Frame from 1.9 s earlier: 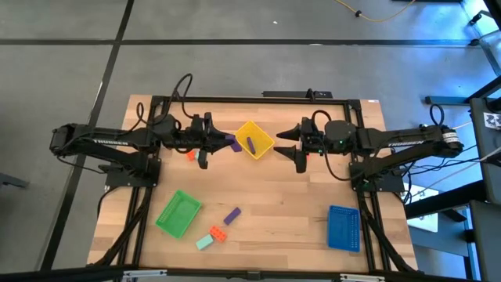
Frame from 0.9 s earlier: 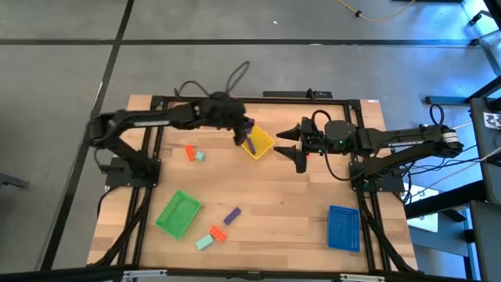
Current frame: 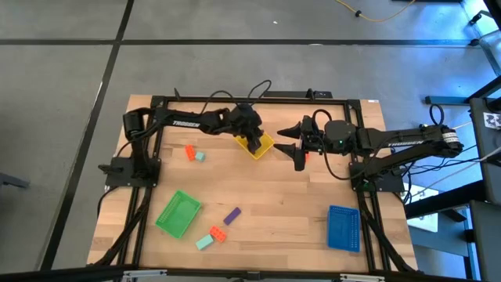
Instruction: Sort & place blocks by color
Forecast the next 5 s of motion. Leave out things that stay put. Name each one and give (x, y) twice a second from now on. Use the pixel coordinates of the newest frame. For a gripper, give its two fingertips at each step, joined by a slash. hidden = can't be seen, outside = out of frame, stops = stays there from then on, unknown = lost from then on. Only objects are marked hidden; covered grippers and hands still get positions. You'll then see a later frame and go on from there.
robot's left gripper: (262, 133)/(262, 135) (261, 134)/(263, 139) (251, 126)/(254, 133) (236, 143)/(235, 153) (232, 143)/(231, 153) (232, 160)/(233, 169) (232, 197)/(236, 205) (232, 206)/(238, 212) (234, 207)/(239, 214) stops

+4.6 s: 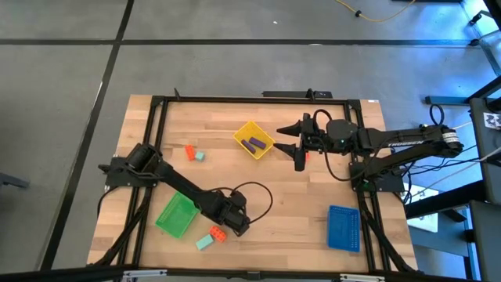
purple block: hidden hidden hidden (227, 135) (230, 136) (236, 134) (243, 131) (249, 138) stops
robot's left gripper: (233, 210)/(239, 216) (234, 211)/(236, 215) (233, 171)/(235, 176) (232, 126)/(233, 130) (235, 130)/(235, 134) (235, 129)/(235, 134) (250, 125)/(251, 129) (260, 128)/(262, 132) (258, 132)/(259, 136) (256, 131)/(260, 137) (252, 105)/(255, 112)

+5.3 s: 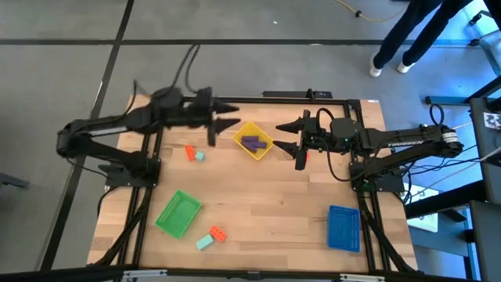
teal cube: hidden hidden hidden (305, 146) hidden hidden hidden hidden hidden (290, 148) (271, 144)
robot's left gripper: (239, 110)/(240, 120) (228, 136)/(229, 146) (228, 134)/(228, 145) (228, 134)/(228, 144) (228, 134)/(228, 144) (226, 133)/(226, 143) stops
robot's right gripper: (273, 142)/(276, 128) (273, 142)/(276, 128) (274, 136)/(278, 124) (309, 135)/(321, 138) (301, 141)/(312, 146) (300, 142)/(312, 147) (300, 145)/(311, 151) (301, 147)/(310, 152) (308, 147)/(314, 149) (294, 149)/(299, 146) (270, 149)/(270, 145)

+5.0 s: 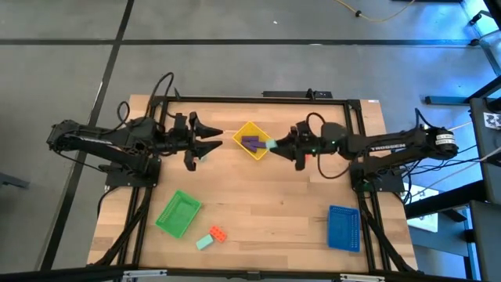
teal cube: (271, 144) (269, 139) (269, 139) hidden hidden hidden hidden hidden hidden (340, 218) (340, 218)
robot's right gripper: (270, 149)/(270, 145) (268, 144)/(267, 138) (268, 144)/(267, 138) (306, 207)/(306, 202) (342, 226)/(345, 221) (339, 221)/(343, 216) (340, 225)/(345, 216) (326, 223)/(329, 213) (272, 167)/(272, 156) (272, 159)/(272, 146) (272, 159)/(272, 146)

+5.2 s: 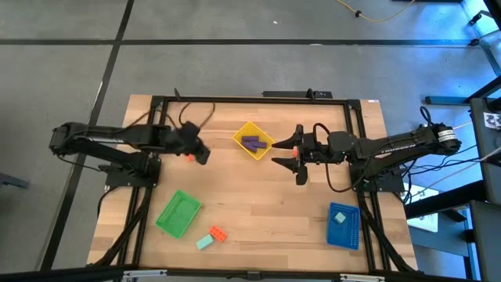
teal cube: hidden hidden hidden (200, 156) hidden hidden hidden hidden hidden (239, 141) (244, 142)
robot's left gripper: (202, 145)/(208, 149) (194, 152)/(201, 157) (194, 149)/(204, 154) (196, 149)/(206, 154) (198, 154)/(208, 159) (197, 157)/(206, 161) (200, 158)/(205, 161) (214, 135)/(219, 138) (223, 132)/(224, 138) (231, 137)/(232, 143) (249, 143)/(250, 145)
robot's right gripper: (272, 159)/(272, 146) (272, 159)/(272, 146) (271, 159)/(272, 147) (271, 160)/(272, 147) (272, 160)/(272, 148) (272, 160)/(272, 148) (272, 161)/(272, 148) (271, 158)/(272, 146) (271, 158)/(272, 144) (271, 154)/(273, 140) (260, 152)/(263, 133)

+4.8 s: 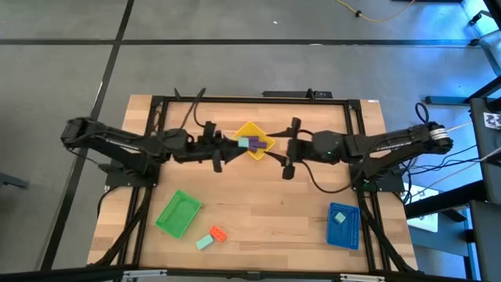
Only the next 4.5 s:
teal cube: (243, 143) (246, 140) (250, 146) (256, 144) (261, 141) (266, 139) (274, 143) (281, 148) (287, 153) (287, 156)
robot's left gripper: (247, 144)/(248, 148) (250, 142)/(250, 144) (255, 150)/(255, 151) (255, 151)/(255, 152) (255, 148)/(255, 151) (242, 132)/(242, 136) (224, 133)/(224, 142) (224, 137)/(224, 148) stops
robot's right gripper: (264, 152)/(267, 137) (254, 157)/(256, 135) (246, 161)/(247, 138) (245, 157)/(247, 141) (246, 154)/(246, 144) (260, 143)/(262, 134) (282, 154)/(283, 146) (282, 158)/(282, 150) stops

